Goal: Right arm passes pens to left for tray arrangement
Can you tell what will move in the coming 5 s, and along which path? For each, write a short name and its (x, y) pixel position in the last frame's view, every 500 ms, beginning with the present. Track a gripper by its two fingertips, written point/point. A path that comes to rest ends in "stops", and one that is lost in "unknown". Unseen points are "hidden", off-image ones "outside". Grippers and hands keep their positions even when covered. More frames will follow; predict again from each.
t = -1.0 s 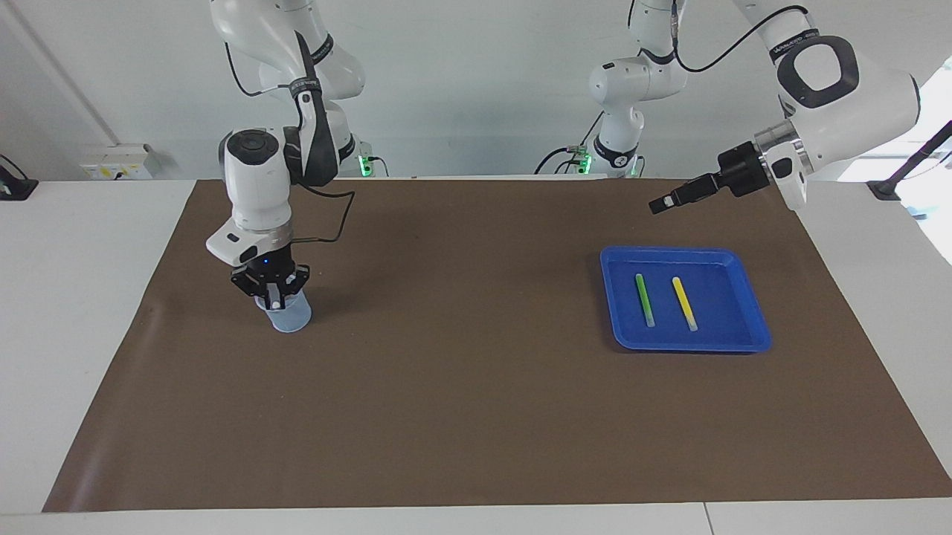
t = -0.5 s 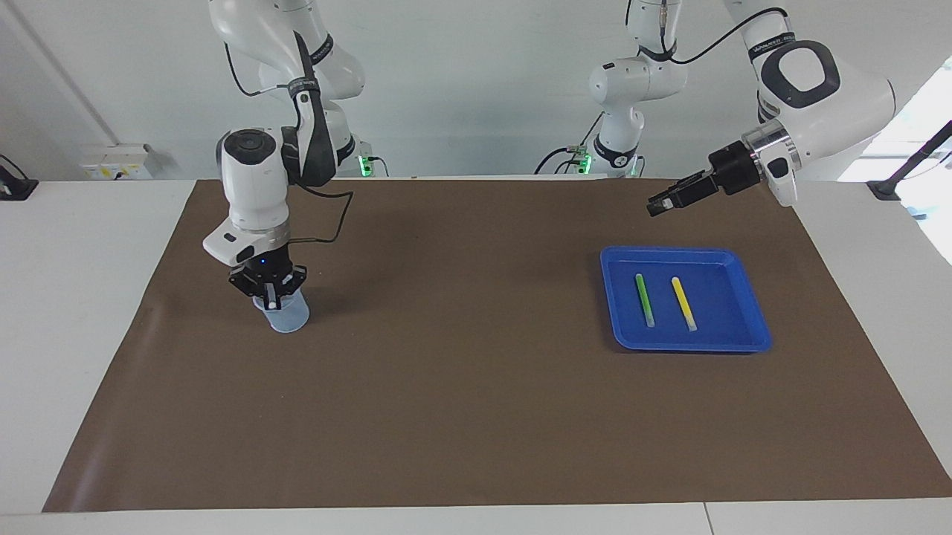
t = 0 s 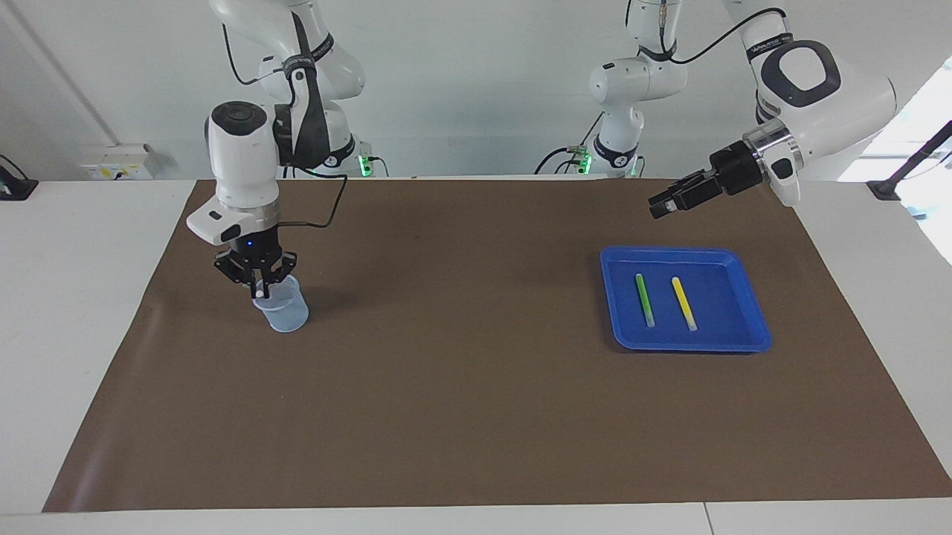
purple pen: (268, 293) (302, 265) (374, 252) (475, 244) (541, 229) (575, 221) (583, 219) (584, 220) (585, 220) (586, 221) (616, 229)
robot's left gripper: (656, 215)/(653, 206) (659, 216)/(650, 203) (657, 217)/(644, 199) (619, 221)/(607, 197) (593, 224)/(580, 198) (585, 233)/(569, 208) (590, 229)/(573, 207) (584, 228)/(573, 213) (582, 226)/(578, 221) (584, 227)/(580, 222) (615, 235)/(611, 231)
robot's right gripper: (251, 289)/(261, 289) (259, 254)/(269, 255) (349, 250)/(355, 252) (447, 241)/(451, 244) (515, 225)/(518, 229) (547, 216)/(550, 220) (549, 217)/(552, 221) (550, 217)/(553, 222) (551, 216)/(554, 221) (540, 218)/(550, 228) (456, 238)/(486, 255)

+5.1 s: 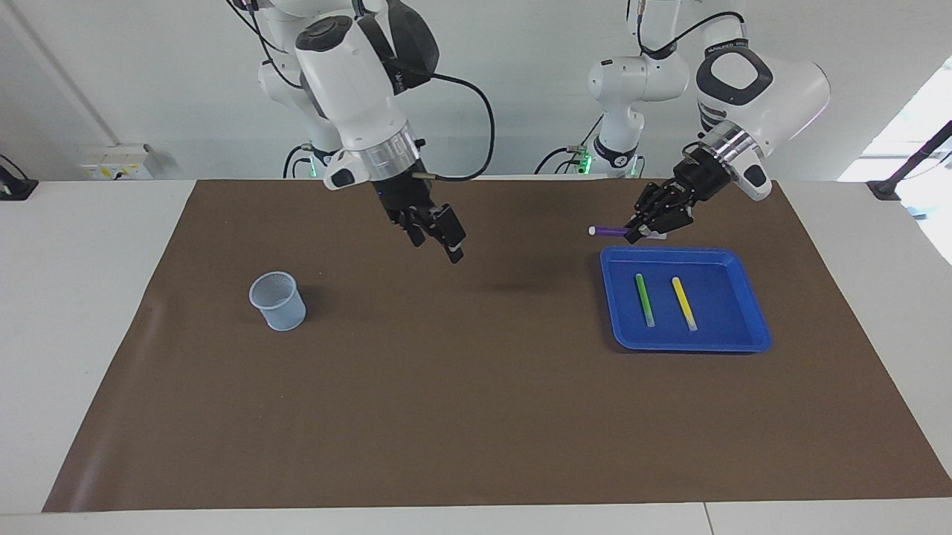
purple pen: (626, 232) (660, 252) (722, 279) (723, 295) (718, 298) stops
robot's left gripper: (628, 240)/(625, 236) (662, 259)/(664, 256) (722, 283)/(729, 282) (720, 301)/(727, 300) (714, 301)/(721, 299) (712, 301)/(723, 299) (707, 305)/(745, 297) (733, 279)/(775, 269) (742, 214)/(785, 203) (720, 196)/(764, 190) (711, 185)/(757, 180)
robot's right gripper: (425, 244)/(459, 259) (312, 270)/(356, 275) (252, 265)/(302, 270) (209, 215)/(263, 221) (206, 194)/(259, 200) (206, 191)/(260, 196) stops

